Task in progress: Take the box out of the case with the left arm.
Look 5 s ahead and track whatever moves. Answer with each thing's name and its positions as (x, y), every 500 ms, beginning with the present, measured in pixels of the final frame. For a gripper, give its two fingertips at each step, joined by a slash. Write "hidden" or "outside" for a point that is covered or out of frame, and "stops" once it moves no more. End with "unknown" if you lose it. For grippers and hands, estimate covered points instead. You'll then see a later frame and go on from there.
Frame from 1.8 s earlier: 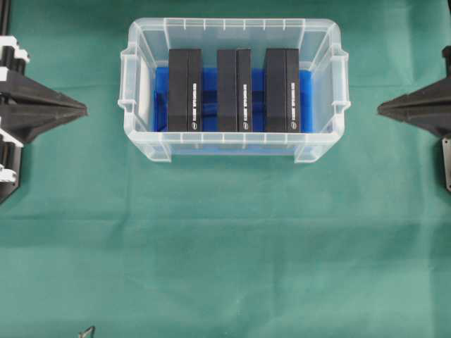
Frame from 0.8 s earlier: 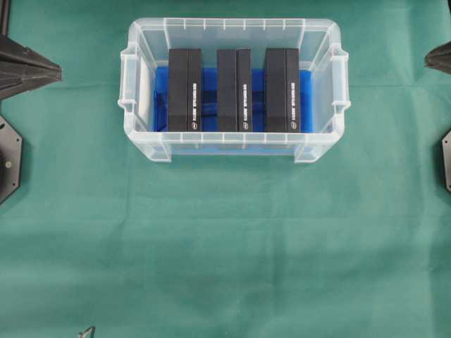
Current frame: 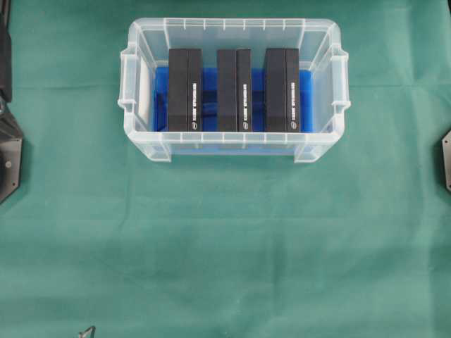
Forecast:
robot's left gripper: (15, 133)/(15, 138) (9, 134)/(10, 139) (4, 133)/(8, 136) outside/(0, 129) outside outside outside/(26, 67) outside/(26, 67) outside/(38, 66) (62, 51)/(122, 56) (152, 59)/(213, 66)

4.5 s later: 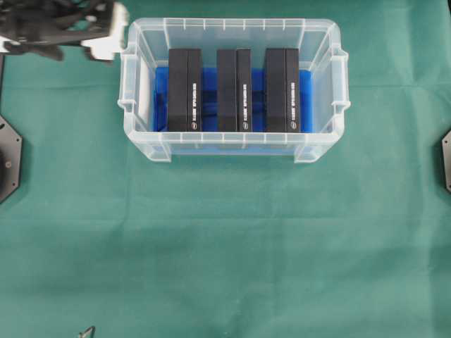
robot's left gripper: (59, 51)/(120, 56) (150, 59)/(211, 66) (215, 59)/(275, 65) (222, 59)/(280, 65) (221, 59)/(280, 65) (221, 59)/(280, 65) (220, 60)/(279, 67) (217, 69)/(272, 76) (215, 84)/(265, 91) (214, 84)/(264, 89) (212, 89)/(260, 94)

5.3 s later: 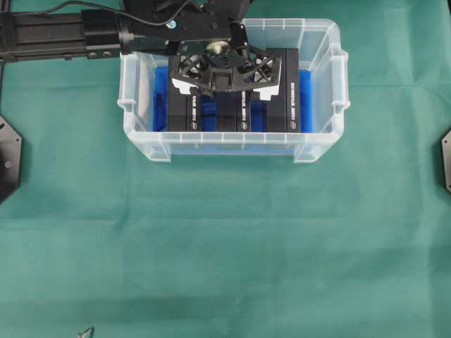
black camera box: (233, 92) (232, 92) (231, 92) (234, 90) (241, 79) (233, 65) (232, 65) (232, 66) (232, 66) (232, 68) (237, 127)
robot's left gripper: (212, 91)/(259, 95) (212, 92)/(258, 96) (220, 93)/(255, 96) (221, 91)/(258, 95) (227, 66)/(269, 70) (214, 38)/(262, 41) (213, 39)/(262, 42) (214, 40)/(262, 44) (214, 40)/(262, 43) (214, 40)/(262, 44) (218, 104)/(268, 110)

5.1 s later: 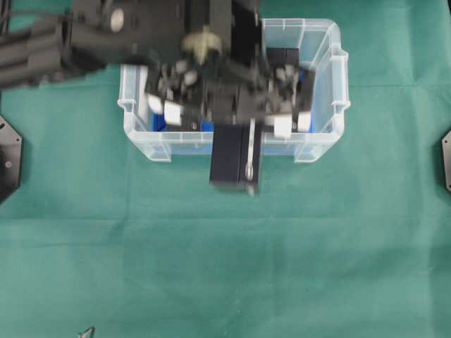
black camera box: (237, 134) (226, 225) (225, 236) (223, 244) (215, 239) (218, 235) (220, 235) stops
robot's left gripper: (217, 116)/(267, 122) (202, 215)/(254, 220) (194, 242)/(246, 247) (205, 239)/(250, 243) (199, 237)/(238, 240) (202, 233)/(238, 236) (205, 235)/(240, 241) (206, 235)/(242, 240) (200, 234)/(250, 240) (206, 232)/(259, 238) (209, 220)/(270, 227)

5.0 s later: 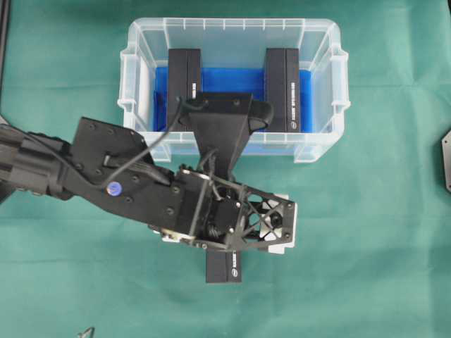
robot's left gripper: (209, 220)/(270, 227) (193, 227)/(254, 235) (94, 217)/(154, 227) (22, 199)/(77, 209) (29, 157)/(84, 166) (32, 87)/(86, 93) (28, 53)/(81, 62) (31, 56)/(83, 64) (64, 69)/(118, 74) (142, 67)/(195, 74) (163, 66)/(217, 73)

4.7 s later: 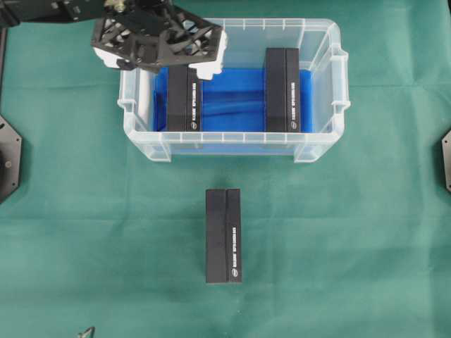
robot's left gripper: (157, 65)/(211, 72) (161, 68)/(215, 75) (161, 71)/(215, 78) (158, 73)/(211, 81) (160, 74)/(214, 82) (159, 88)/(210, 95) (160, 93)/(210, 99) (159, 99)/(207, 102) (167, 102)/(214, 105) (168, 103)/(214, 106) (174, 105)/(210, 108)

